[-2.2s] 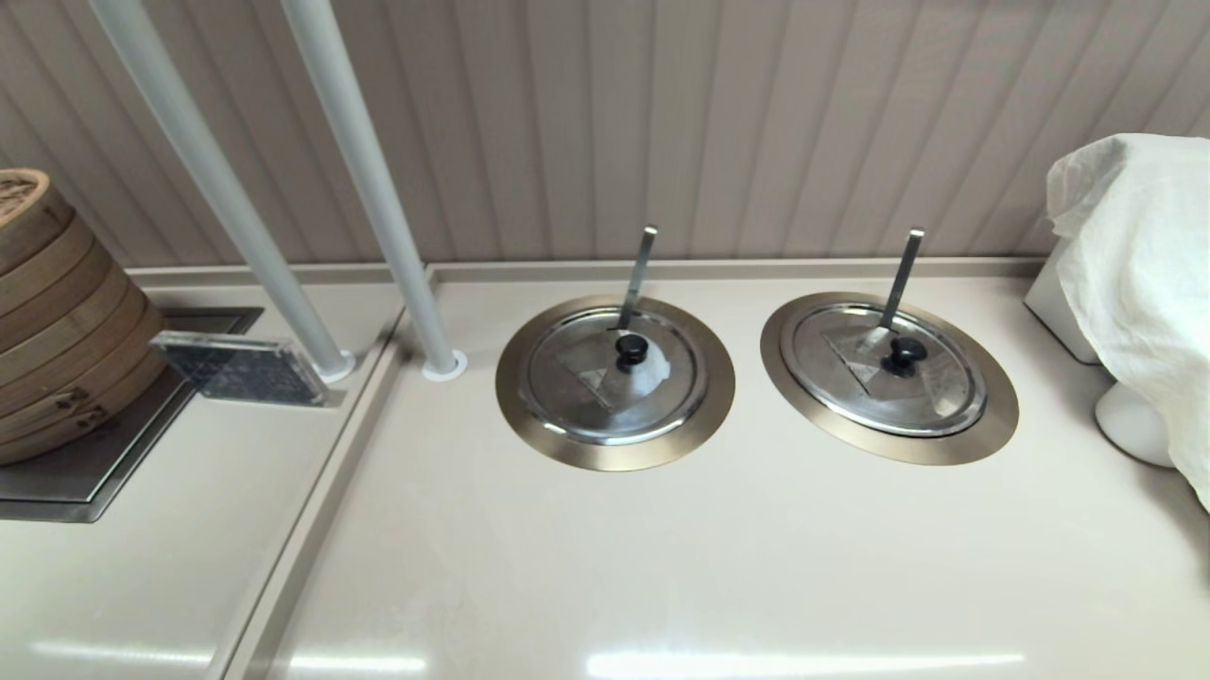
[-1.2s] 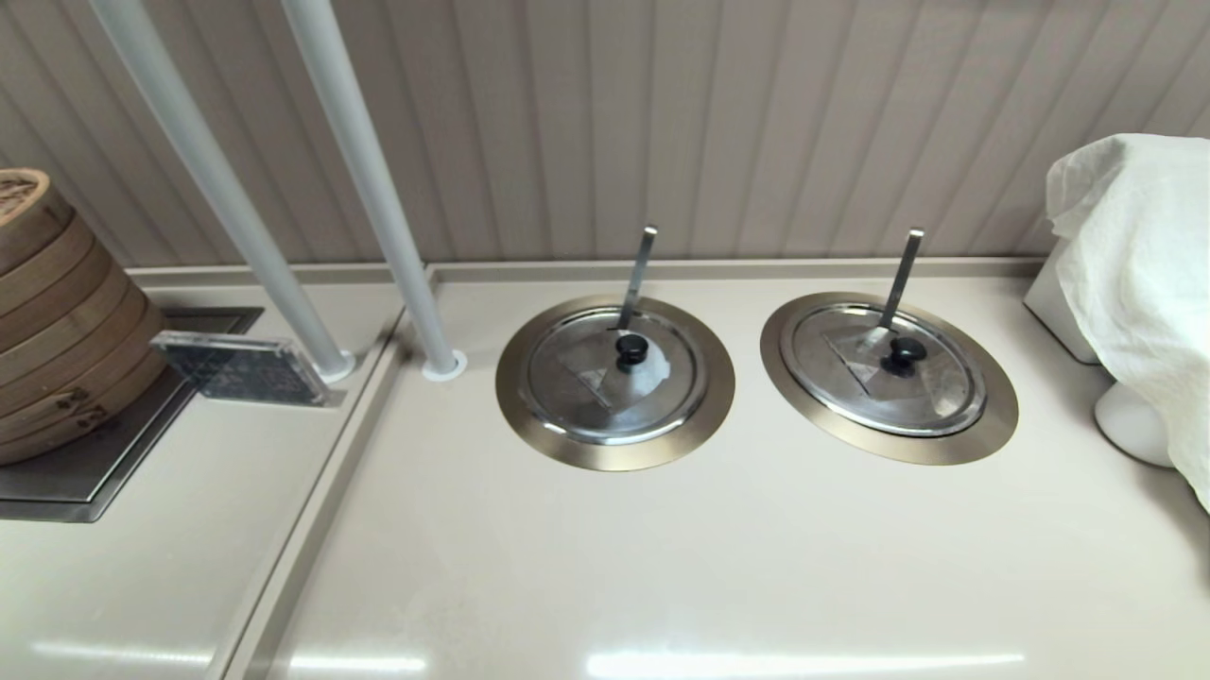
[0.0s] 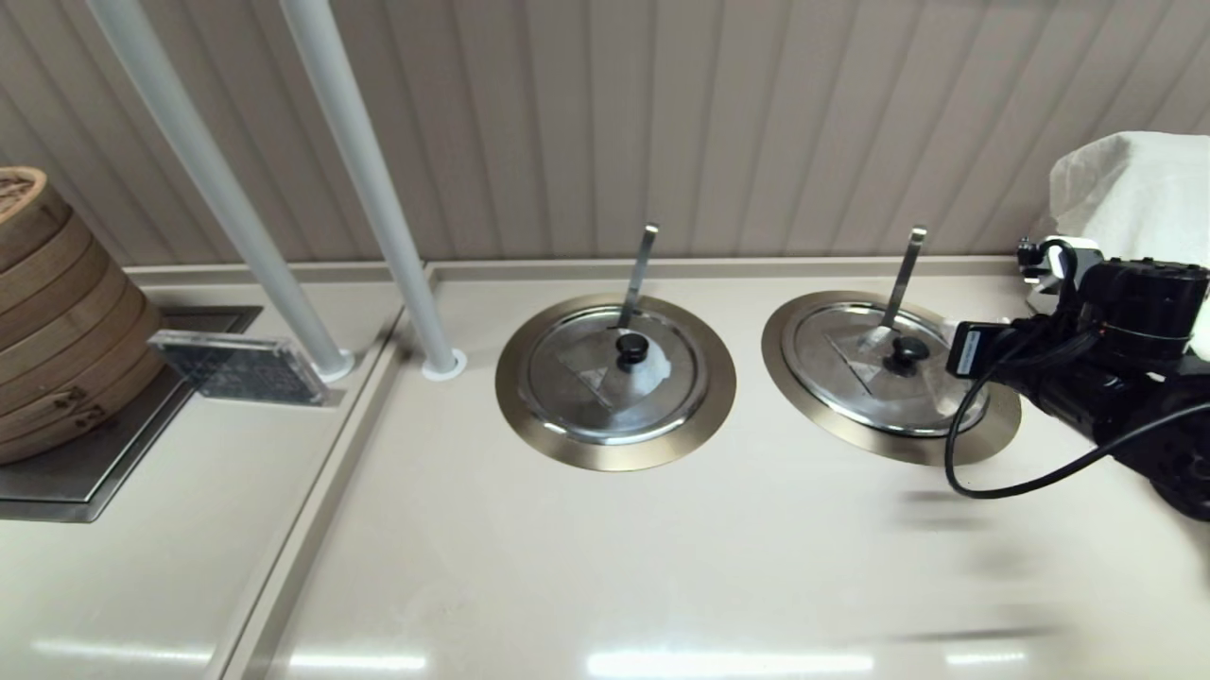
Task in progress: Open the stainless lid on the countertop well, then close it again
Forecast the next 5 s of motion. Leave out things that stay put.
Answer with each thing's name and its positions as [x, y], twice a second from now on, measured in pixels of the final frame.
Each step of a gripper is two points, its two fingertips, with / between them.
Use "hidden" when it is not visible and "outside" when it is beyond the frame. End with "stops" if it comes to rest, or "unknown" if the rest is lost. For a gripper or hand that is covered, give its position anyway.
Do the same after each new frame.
robot's right gripper: [949, 328]/[986, 330] [919, 321]/[984, 333] [902, 321]/[963, 338] [890, 332]/[949, 348] [873, 338]/[930, 354] [867, 335]/[924, 350] [870, 327]/[926, 344] [868, 312]/[924, 333] [862, 303]/[918, 326] [860, 308]/[917, 330] [848, 316]/[905, 338]

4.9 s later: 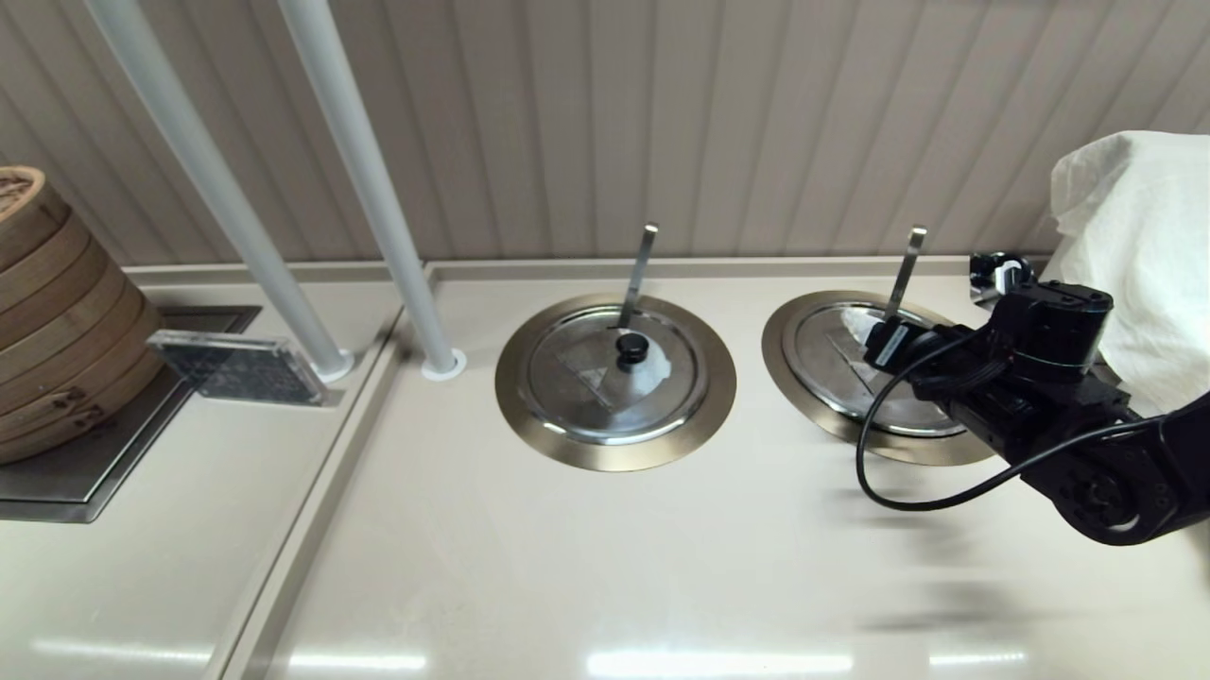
robot's right gripper: [849, 315]/[906, 337] [871, 311]/[929, 333] [886, 323]/[942, 345] [877, 323]/[931, 344] [873, 315]/[925, 335] [873, 316]/[925, 337] [873, 314]/[925, 335] [878, 317]/[928, 338] [877, 322]/[926, 343] [872, 328]/[923, 347] [859, 347]/[914, 350]

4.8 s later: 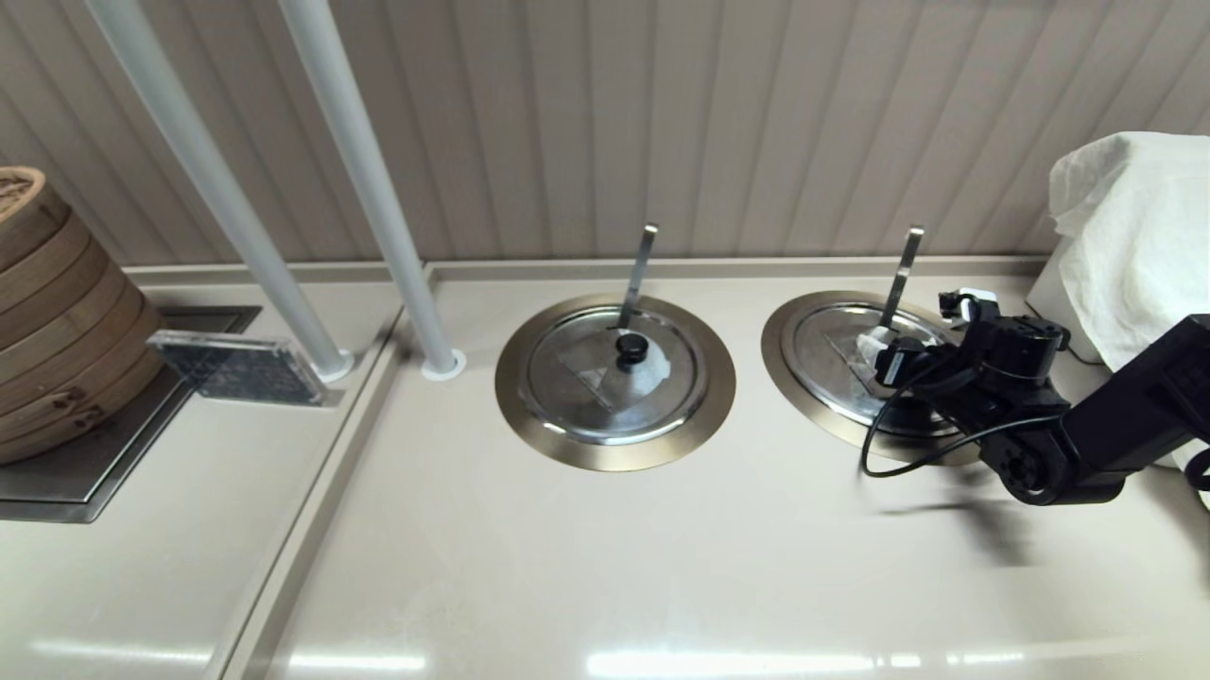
robot's right gripper: [862, 346]/[916, 353] [857, 353]/[911, 357] [859, 348]/[913, 354] [863, 336]/[916, 345] [863, 331]/[917, 339] [863, 322]/[918, 330] [849, 308]/[909, 311] [823, 306]/[885, 308] [792, 321]/[855, 321] [781, 330]/[847, 328] [812, 313]/[883, 311]

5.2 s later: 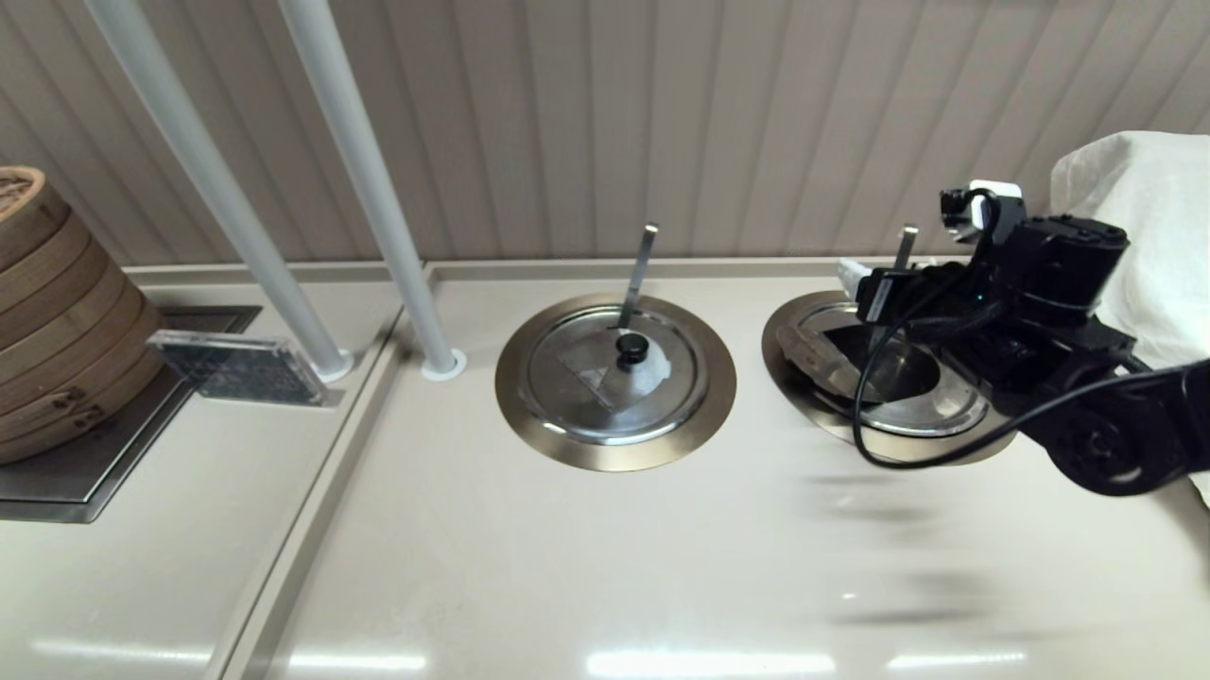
long-handled steel ladle: [892, 298] [892, 298] [896, 298] [905, 296] [902, 294] [901, 292] [907, 285] [912, 279] [928, 288] [942, 302] [937, 295]
robot's right gripper: [842, 266]/[913, 270] [830, 262]/[890, 269] [847, 284]/[906, 295] [875, 266]/[936, 283] [888, 269]/[946, 286] [853, 285]/[901, 299] [873, 288]/[881, 290] [898, 277]/[900, 278] [915, 248]/[919, 250] [934, 302]/[935, 302] [931, 278]/[933, 278]

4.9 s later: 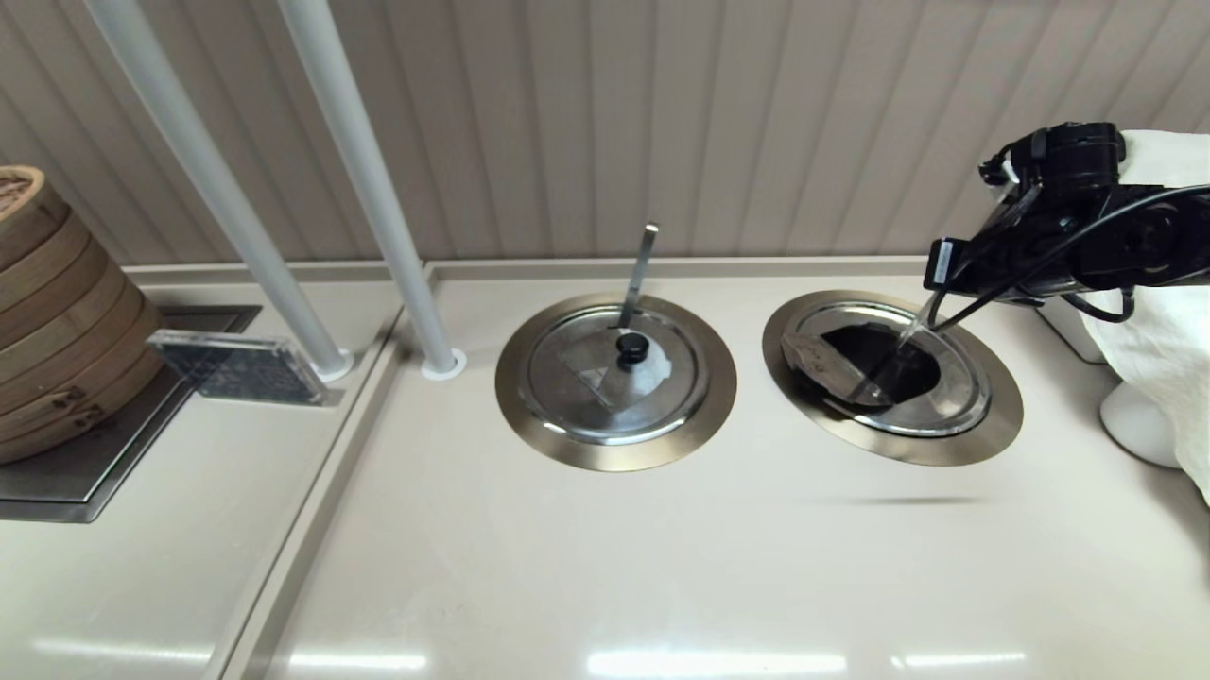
long-handled steel ladle: [940, 297] [935, 292] [973, 315] [970, 314] [967, 312] [950, 298] [929, 292] [930, 295] [928, 299] [922, 306] [915, 314]
robot's right gripper: [935, 281]/[936, 281] [921, 279]/[923, 280] [962, 305]/[964, 305] [913, 284]/[914, 284] [940, 310]/[942, 310] [940, 295]/[941, 296] [912, 289]/[914, 289] [897, 285]/[929, 293] [885, 295]/[949, 307] [878, 308]/[954, 318] [861, 311]/[942, 322]

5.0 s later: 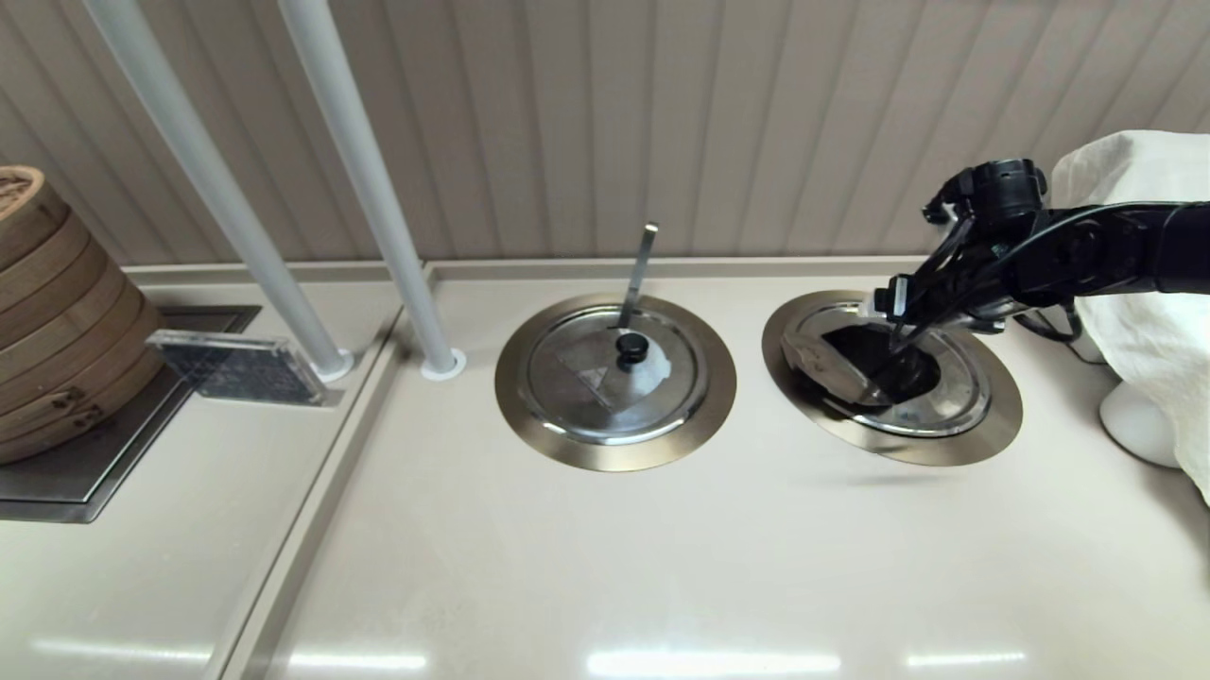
long-handled steel ladle: [915, 314] [958, 368] stops
robot's right gripper: [861, 311]/[942, 322] [850, 295]/[933, 307] [840, 331]/[927, 329] [811, 393]/[897, 352] [801, 401]/[883, 362] [827, 363]/[912, 330] [876, 282]/[978, 261] [911, 214]/[1026, 223] [950, 282]/[1071, 277] [936, 282]/[1046, 295] [897, 296]/[1003, 326]

